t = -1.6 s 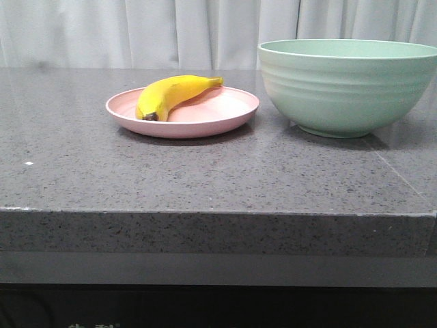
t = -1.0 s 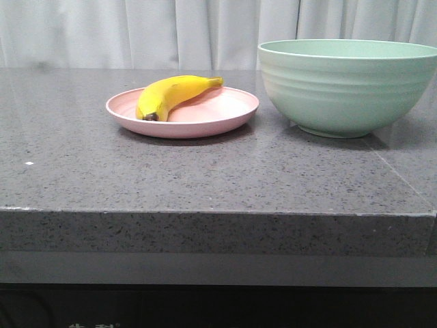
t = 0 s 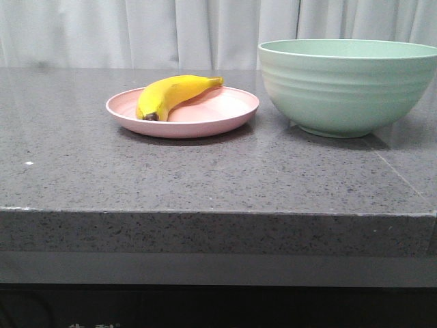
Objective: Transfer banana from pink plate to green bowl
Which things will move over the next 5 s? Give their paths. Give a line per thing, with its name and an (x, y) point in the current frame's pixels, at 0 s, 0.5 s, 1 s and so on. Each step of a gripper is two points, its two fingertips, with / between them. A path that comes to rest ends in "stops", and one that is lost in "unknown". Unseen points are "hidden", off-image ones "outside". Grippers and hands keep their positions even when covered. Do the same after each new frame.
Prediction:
yellow banana: (173, 93) (173, 93) (173, 93) (173, 93) (173, 93) (173, 93) (180, 93) (190, 67) (199, 27) (201, 9) (203, 7)
robot's left gripper: outside outside outside outside (111, 43)/(146, 38) (123, 99)/(165, 97) (133, 113)/(162, 112) (140, 92)/(160, 92) (144, 28)/(166, 27) (148, 26)/(170, 24) (149, 25)/(171, 23)

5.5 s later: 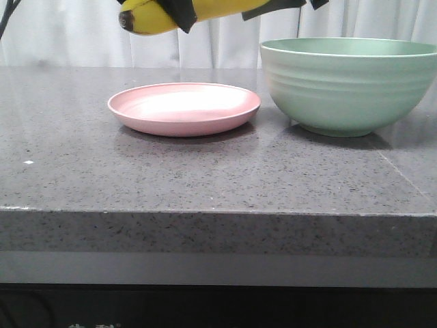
yellow banana: (201, 5) (183, 27) (189, 22) (253, 7) (338, 16) (323, 26) (331, 33) (354, 53) stops
robot's left gripper: (149, 23)/(171, 21) (146, 19)/(177, 17) (145, 1)/outside outside outside outside outside outside outside outside outside

